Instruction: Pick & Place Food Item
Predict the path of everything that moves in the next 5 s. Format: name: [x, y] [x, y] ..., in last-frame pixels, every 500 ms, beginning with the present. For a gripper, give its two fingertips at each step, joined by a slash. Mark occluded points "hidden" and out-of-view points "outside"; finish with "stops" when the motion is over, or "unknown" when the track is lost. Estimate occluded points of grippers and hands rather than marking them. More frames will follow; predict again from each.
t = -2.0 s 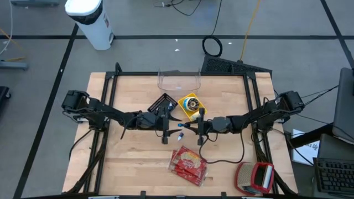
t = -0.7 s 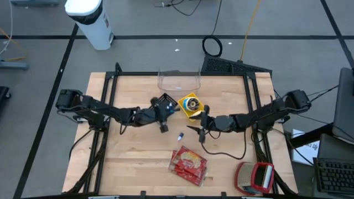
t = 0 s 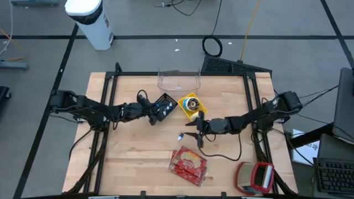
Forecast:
robot's right gripper: [184, 131]/[185, 124] [178, 136]/[178, 129] [181, 140]/[180, 132] [181, 139]/[180, 133] [182, 140]/[182, 135] [182, 139]/[182, 135] [181, 134]/[181, 130] [177, 142]/[176, 133] [177, 140]/[178, 132] [180, 142]/[180, 135] [181, 142]/[180, 138]

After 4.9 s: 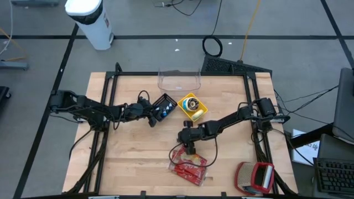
small blue and white bottle: hidden [177, 137] [173, 122] [169, 115] [168, 113] [169, 113] [171, 113] [168, 109] stops
robot's left gripper: [159, 107]/[161, 110] [159, 107]/[161, 110] [166, 112]/[167, 116] [169, 110]/[172, 117] [169, 109]/[171, 115] [170, 110]/[171, 114] [170, 111]/[171, 112] [165, 106]/[166, 108] [160, 108]/[161, 110] [159, 105]/[161, 109] [159, 105]/[161, 109]
robot's right gripper: [181, 143]/[180, 137] [179, 140]/[179, 138] [176, 120]/[176, 119] [171, 115]/[171, 113] [170, 112]/[170, 110] [169, 114]/[170, 112] [169, 115]/[170, 113] [175, 119]/[176, 114] [180, 118]/[182, 113] [180, 119]/[182, 115] [187, 157]/[185, 148]

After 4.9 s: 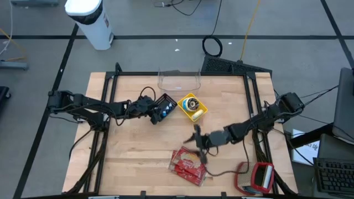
red snack packet: [190, 160] [190, 160] [190, 160] [190, 159] [190, 158] [185, 138] [179, 120] [174, 114] [172, 112] [172, 114] [175, 102]
robot's left gripper: [159, 105]/[161, 109] [159, 106]/[161, 109] [159, 106]/[162, 109] [159, 106]/[162, 109] [159, 105]/[162, 109] [167, 106]/[169, 110] [166, 106]/[169, 114] [173, 109]/[175, 120] [173, 110]/[175, 120] [177, 111]/[178, 118] [174, 105]/[175, 106]
robot's right gripper: [184, 151]/[183, 143] [203, 174]/[201, 164] [206, 169]/[203, 162] [202, 164]/[200, 161] [198, 157]/[198, 157] [193, 135]/[193, 135] [190, 114]/[190, 114] [184, 109]/[184, 109] stops

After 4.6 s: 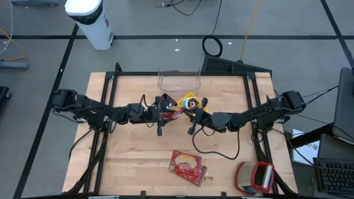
red snack packet: [171, 114] [175, 100] [179, 87] [181, 80] [179, 83] stops
robot's left gripper: [177, 112]/[178, 118] [174, 102]/[174, 102] [179, 80]/[179, 81] [187, 77]/[187, 77] [184, 76]/[184, 78] [185, 78]/[185, 80] [180, 75]/[182, 82] [179, 75]/[183, 83] [182, 78]/[185, 86] [177, 82]/[179, 91] [168, 100]/[167, 109]
robot's right gripper: [182, 109]/[182, 109] [183, 110]/[184, 109] [189, 112]/[189, 112] [189, 113]/[189, 113] [189, 113]/[189, 113] [189, 113]/[189, 113] [189, 113]/[189, 113] [189, 113]/[189, 113] [189, 113]/[189, 113] [189, 114]/[190, 114] [198, 152]/[198, 151]

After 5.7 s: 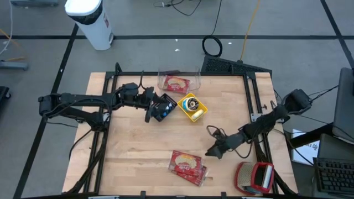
red snack packet: [185, 163] [185, 164] [184, 164] [183, 162] [186, 156] [193, 149] [192, 149] [189, 156] [189, 155] [188, 157] [187, 151]
robot's left gripper: [168, 102]/[167, 111] [167, 100]/[168, 109] [167, 101]/[167, 109] [167, 101]/[167, 109] [167, 101]/[168, 109] [168, 107]/[167, 116] [172, 115]/[170, 125] [182, 129]/[176, 137] [188, 143]/[179, 149] [194, 147]/[184, 153] [190, 153]/[180, 157]
robot's right gripper: [205, 155]/[207, 152] [200, 162]/[202, 159] [200, 161]/[201, 160] [198, 159]/[198, 159] [194, 149]/[194, 149] [193, 142]/[193, 142] [196, 141]/[196, 141] [192, 150]/[192, 150] [190, 151]/[190, 151] stops

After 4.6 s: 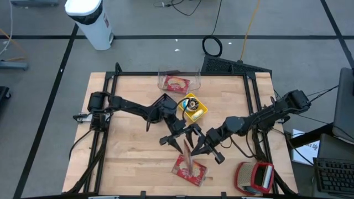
red snack packet: [188, 157] [187, 149] [186, 142] [185, 134] [182, 98] [178, 71] [176, 83] [178, 84] [179, 85] stops
robot's left gripper: [193, 149]/[182, 155] [189, 154]/[181, 157] [186, 154]/[186, 154] [185, 128]/[185, 129] [180, 95]/[180, 95] [177, 68]/[177, 68] [177, 78]/[177, 78] [180, 83]/[180, 84] [180, 83]/[180, 85] [176, 74]/[176, 76] [178, 75]/[178, 77]
robot's right gripper: [190, 153]/[190, 153] [191, 153]/[191, 153] [191, 153]/[191, 153] [194, 154]/[193, 152] [196, 139]/[196, 138] [198, 118]/[198, 117] [198, 113]/[198, 112] stops

